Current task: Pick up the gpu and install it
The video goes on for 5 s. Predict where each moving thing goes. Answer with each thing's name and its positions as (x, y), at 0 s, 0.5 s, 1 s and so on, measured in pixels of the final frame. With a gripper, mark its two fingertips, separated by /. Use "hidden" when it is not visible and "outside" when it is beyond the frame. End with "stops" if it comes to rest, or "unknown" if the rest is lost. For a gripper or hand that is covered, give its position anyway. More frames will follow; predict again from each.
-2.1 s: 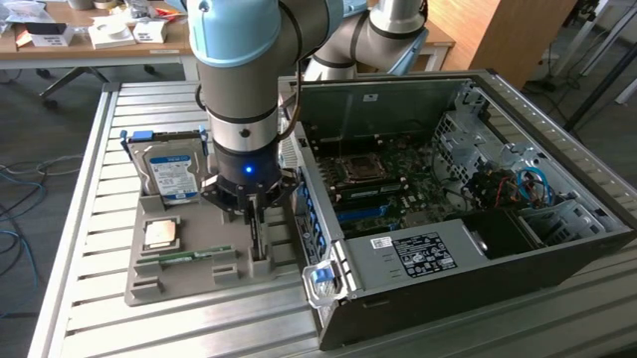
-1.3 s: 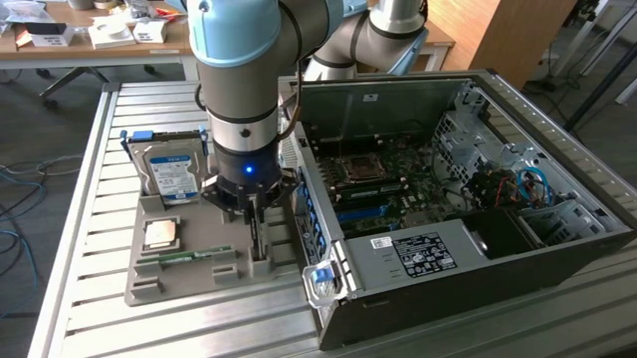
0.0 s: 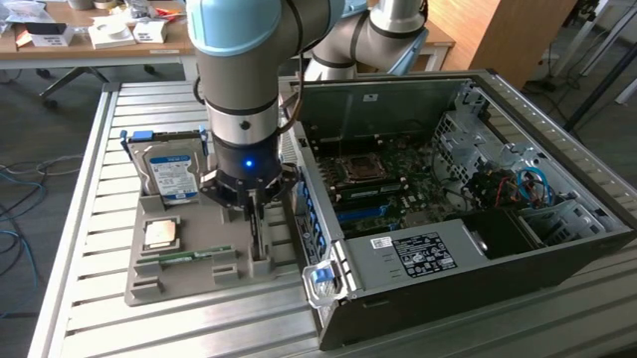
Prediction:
graphics card: (255, 218) (254, 213) (254, 206) (254, 197) (253, 186) (252, 175) (252, 163) (251, 150) (251, 137) (250, 124) (251, 115)
gripper: (262, 214)/(252, 215) (262, 209)/(251, 210) (261, 201)/(250, 203) (261, 192)/(249, 193) (260, 182)/(248, 183) (259, 170)/(247, 172) (259, 158)/(246, 160) (258, 146)/(245, 147) (257, 132)/(243, 133) (256, 116)/(242, 117) (256, 109)/(241, 110)

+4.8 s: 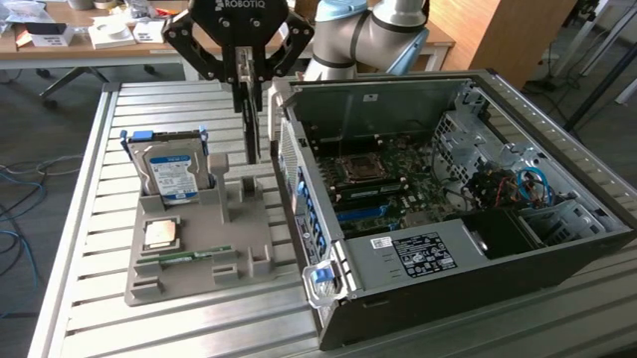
graphics card: (250, 115) (252, 115) (263, 114) (281, 112) (301, 112) (320, 111) (338, 110) (355, 109) (371, 108) (385, 106) (399, 105)
gripper: (256, 110)/(241, 111) (256, 109)/(242, 110) (266, 108)/(252, 109) (285, 107)/(271, 108) (305, 105)/(291, 106) (323, 103)/(310, 104) (341, 101)/(328, 102) (359, 100)/(346, 100) (375, 98)/(363, 99) (392, 96)/(380, 97) (408, 95)/(396, 96)

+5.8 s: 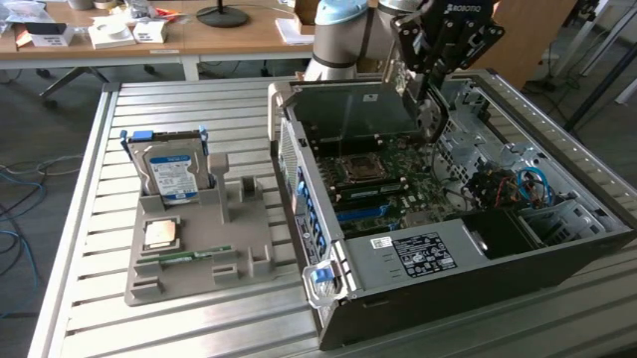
graphics card: (422, 102) (429, 102) (436, 101) (441, 100) (442, 100) (443, 100) (443, 101) (441, 104) (435, 114) (432, 120) (431, 123)
gripper: (429, 93)/(418, 94) (439, 92)/(428, 93) (448, 91)/(438, 92) (452, 91)/(441, 91) (452, 91)/(442, 91) (453, 91)/(442, 91) (454, 90)/(443, 91) (450, 98)/(440, 99) (445, 109)/(435, 111) (443, 114)/(433, 116) (442, 117)/(432, 118)

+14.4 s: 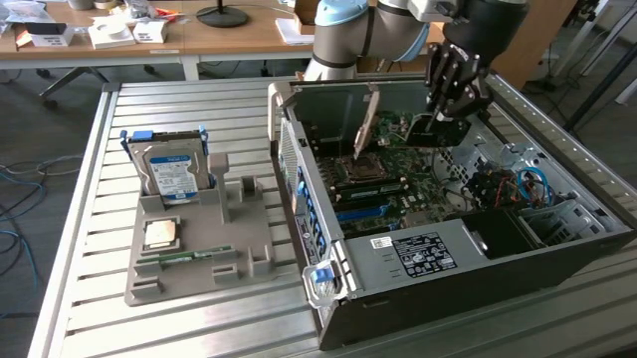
graphics card: (415, 128) (415, 129) (414, 130) (414, 131) (413, 131) (411, 134) (409, 137) (406, 142) (403, 146) (400, 150) (397, 155)
gripper: (429, 120)/(433, 128) (428, 121)/(433, 128) (428, 121)/(433, 129) (427, 122)/(433, 130) (427, 122)/(433, 130) (426, 125)/(431, 132) (423, 128)/(429, 136) (421, 132)/(426, 139) (418, 136)/(423, 143) (415, 140)/(420, 148) (412, 145)/(416, 152)

